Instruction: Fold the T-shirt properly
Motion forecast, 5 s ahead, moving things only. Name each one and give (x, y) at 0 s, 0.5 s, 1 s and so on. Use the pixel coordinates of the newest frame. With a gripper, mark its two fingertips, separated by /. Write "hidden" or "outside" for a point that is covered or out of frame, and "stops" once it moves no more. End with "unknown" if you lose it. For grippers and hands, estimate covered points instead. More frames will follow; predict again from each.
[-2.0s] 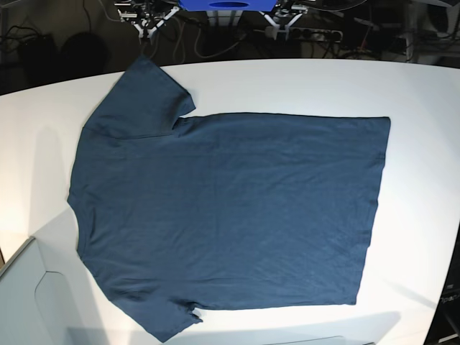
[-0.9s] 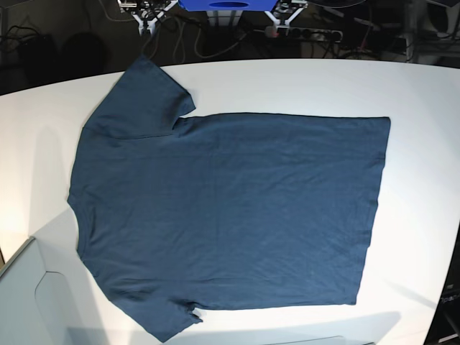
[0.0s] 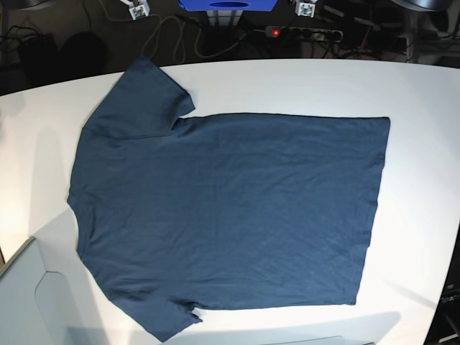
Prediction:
robot's left gripper: (298, 2)/(298, 2) (326, 27)/(325, 27) (370, 60)/(358, 62) (409, 81)/(399, 87) (410, 102)/(399, 110) (409, 115)/(398, 122) (401, 120)/(390, 127) (399, 116)/(389, 123) (393, 118)/(393, 119) (392, 110)/(391, 111) (391, 109)/(391, 109)
robot's right gripper: outside (115, 34)/(115, 34) (124, 60)/(104, 68) (126, 86)/(102, 95) (124, 92)/(101, 101) (125, 91)/(101, 100) (125, 89)/(101, 98) (125, 89)/(101, 98) (123, 89)/(101, 97) (122, 88)/(100, 95) (122, 97)/(101, 103)

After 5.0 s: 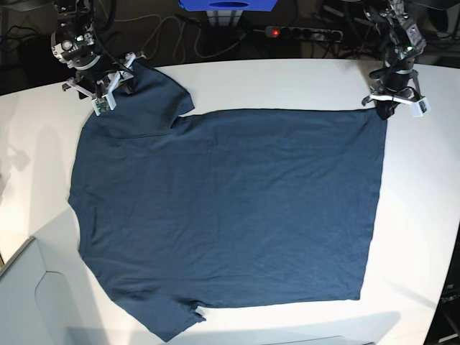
dark blue T-shirt: (220, 201) (222, 198) (225, 193) (226, 192) (225, 203) (225, 216) (227, 225) (228, 229) (228, 231) stops
robot's left gripper: (391, 109)/(391, 109) (392, 105)/(391, 105) (397, 96)/(396, 97) (401, 98)/(400, 98) (406, 120)/(405, 121) (414, 151)/(413, 151) (405, 174)/(404, 174) (412, 190)/(411, 191) (402, 200)/(401, 200) (402, 210)/(401, 210) (403, 218)/(402, 219)
robot's right gripper: (122, 97)/(101, 103) (110, 101)/(109, 101) (96, 103)/(95, 103) (93, 101)/(92, 102) (90, 140)/(89, 141) (89, 181)/(88, 181) (100, 212)/(99, 212) (104, 235)/(103, 235) (105, 235)/(104, 236) (105, 244)/(104, 244) (104, 244)/(103, 244)

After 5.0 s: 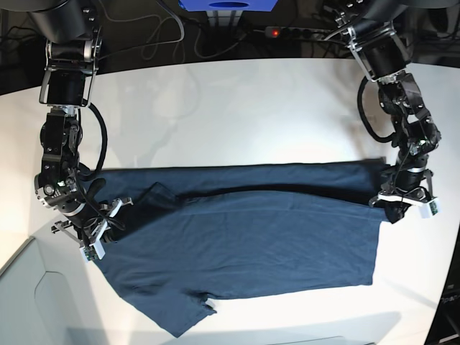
robot's left gripper: (403, 218)/(402, 219) (405, 218)/(404, 218) (408, 216)/(401, 220) (411, 202)/(395, 211) (405, 163)/(391, 174) (396, 166)/(386, 173) (391, 167)/(390, 168) (391, 164)/(391, 165) (391, 163)/(391, 164) (392, 162)/(391, 162) (409, 176)/(408, 177)
robot's right gripper: (104, 244)/(103, 244) (103, 249)/(102, 250) (109, 243)/(99, 245) (115, 242)/(93, 247) (114, 219)/(94, 225) (115, 217)/(94, 222) (96, 218)/(76, 221) (79, 208)/(59, 210) (82, 189)/(63, 191) (74, 190)/(72, 190) (62, 214)/(61, 215)

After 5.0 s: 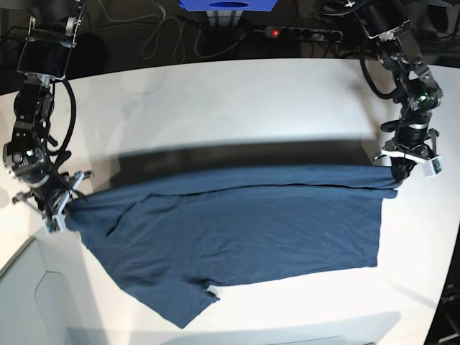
dark blue T-shirt: (224, 228) (228, 233) (233, 238) (237, 233) (234, 229) (225, 213) (218, 192) (214, 170) (214, 160) (214, 154) (212, 147)
robot's left gripper: (409, 176)/(408, 177) (410, 198)/(409, 199) (404, 182)/(403, 183) (401, 167)/(400, 168) (397, 162)/(396, 163) (391, 149)/(390, 150) (395, 131)/(394, 132) (399, 113)/(398, 114) (394, 92)/(393, 92) (393, 83)/(392, 83) (390, 76)/(389, 76)
robot's right gripper: (62, 214)/(61, 215) (56, 247)/(55, 247) (63, 245)/(61, 245) (62, 244)/(60, 245) (50, 246)/(48, 246) (53, 210)/(52, 210) (57, 152)/(56, 153) (50, 124)/(49, 124) (55, 110)/(53, 111) (54, 109)/(53, 109) (49, 103)/(48, 103)

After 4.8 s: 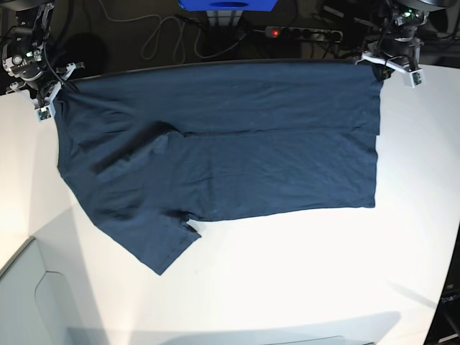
robot's left gripper: (391, 77)/(390, 77) (393, 74)/(387, 76) (408, 69)/(388, 78) (410, 72)/(390, 82) (410, 72)/(390, 82) (410, 72)/(390, 81) (410, 72)/(390, 81) (410, 72)/(390, 81) (410, 72)/(390, 81) (410, 72)/(390, 81) (424, 94)/(404, 104)
robot's right gripper: (50, 102)/(49, 102) (58, 101)/(39, 106) (46, 118)/(19, 122) (133, 138)/(108, 155) (176, 155)/(154, 173) (169, 154)/(154, 165) (160, 156)/(159, 157) (164, 162)/(163, 163) (174, 167)/(173, 168) (173, 162)/(170, 165) (156, 193)/(137, 204)

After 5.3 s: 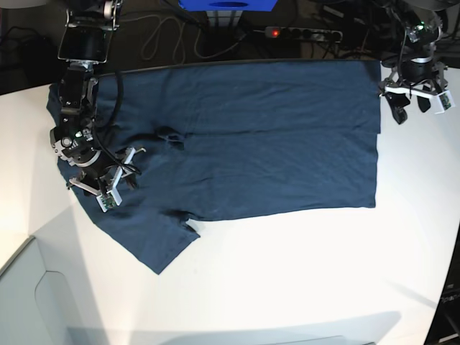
robot's left gripper: (429, 107)/(408, 117) (428, 107)/(407, 118) (428, 108)/(407, 119) (429, 115)/(409, 126) (436, 151)/(416, 163) (411, 195)/(392, 205) (388, 205)/(368, 211) (379, 207)/(377, 207) (378, 204)/(377, 205) (378, 201)/(377, 202) (378, 200)/(377, 200)
robot's right gripper: (128, 195)/(110, 202) (126, 190)/(113, 194) (116, 200)/(115, 200) (117, 190)/(101, 197) (109, 217)/(89, 223) (109, 218)/(89, 224) (109, 216)/(89, 222) (112, 231)/(92, 236) (122, 255)/(105, 256) (113, 242)/(94, 245) (111, 235)/(99, 236)

